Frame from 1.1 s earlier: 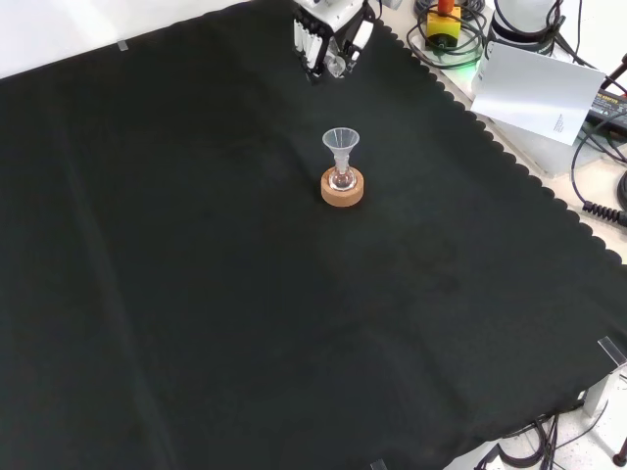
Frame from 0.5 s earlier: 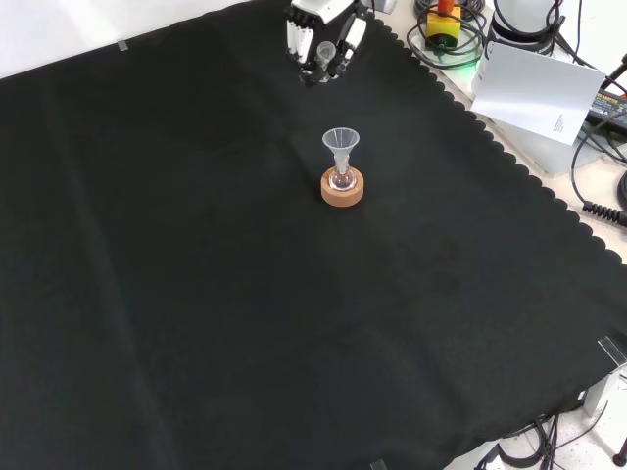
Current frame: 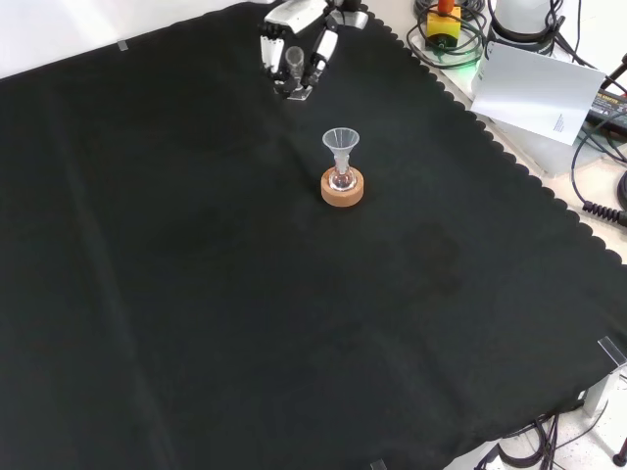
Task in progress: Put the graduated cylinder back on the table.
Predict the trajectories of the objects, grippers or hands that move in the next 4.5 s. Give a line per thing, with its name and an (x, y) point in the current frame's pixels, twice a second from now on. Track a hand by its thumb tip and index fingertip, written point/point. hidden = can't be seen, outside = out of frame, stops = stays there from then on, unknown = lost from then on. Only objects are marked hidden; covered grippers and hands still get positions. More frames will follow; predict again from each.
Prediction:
clear graduated cylinder: (297, 72) (265, 70) (224, 105) (195, 132) (188, 145) (187, 152) stops
white five-fingered robot hand: (306, 84)/(283, 79) (274, 83)/(251, 77) (232, 116)/(209, 110) (201, 142)/(181, 135) (195, 154)/(173, 148) (196, 159)/(173, 154) (198, 162)/(174, 157) (201, 164)/(169, 158) (204, 158)/(158, 151) (205, 143)/(143, 135)

